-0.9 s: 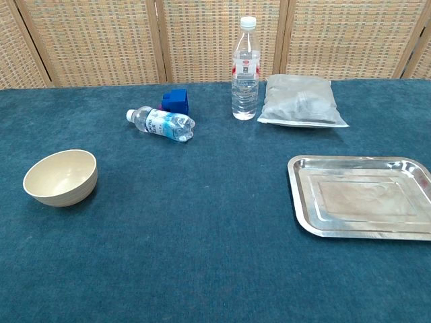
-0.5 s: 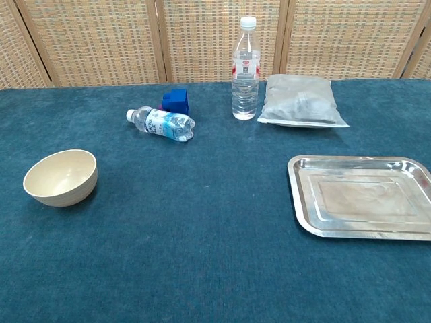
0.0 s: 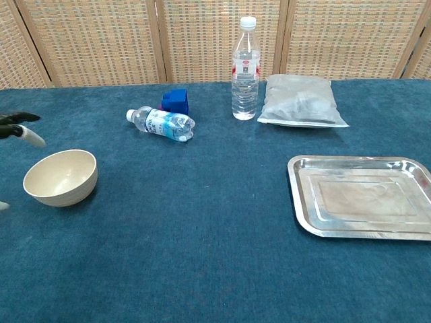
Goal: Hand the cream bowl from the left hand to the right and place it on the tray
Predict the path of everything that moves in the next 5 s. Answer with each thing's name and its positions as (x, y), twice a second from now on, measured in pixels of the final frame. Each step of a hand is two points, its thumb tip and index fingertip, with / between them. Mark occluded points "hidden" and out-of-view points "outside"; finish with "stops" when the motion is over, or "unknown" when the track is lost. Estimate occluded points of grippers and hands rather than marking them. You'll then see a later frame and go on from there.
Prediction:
cream bowl: (61, 178) (62, 175) (65, 159) (157, 151) (229, 186) (232, 191) (233, 193) (233, 193) (232, 193) (225, 190) (279, 152)
left robot hand: (7, 206)/(44, 145) (42, 211)/(56, 184) (48, 188)/(48, 180) (131, 181)/(133, 172) (203, 212)/(205, 202) (150, 176)/(191, 112) outside outside outside outside outside
right robot hand: outside outside outside outside outside outside (430, 168)/(374, 101) (333, 224)/(268, 171) (274, 223)/(233, 196) (253, 208)/(239, 200) (311, 166)/(305, 161)

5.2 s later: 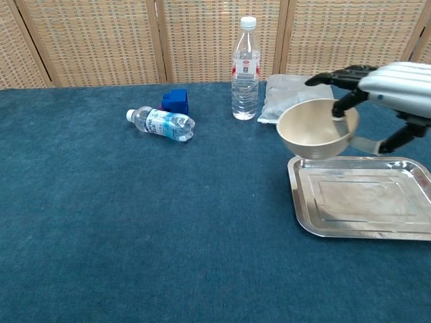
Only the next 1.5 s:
cream bowl: (317, 128) (371, 162) (387, 174) (398, 180)
right robot hand: (351, 141)/(345, 135) (413, 178)/(399, 168) (430, 192)/(405, 173) outside

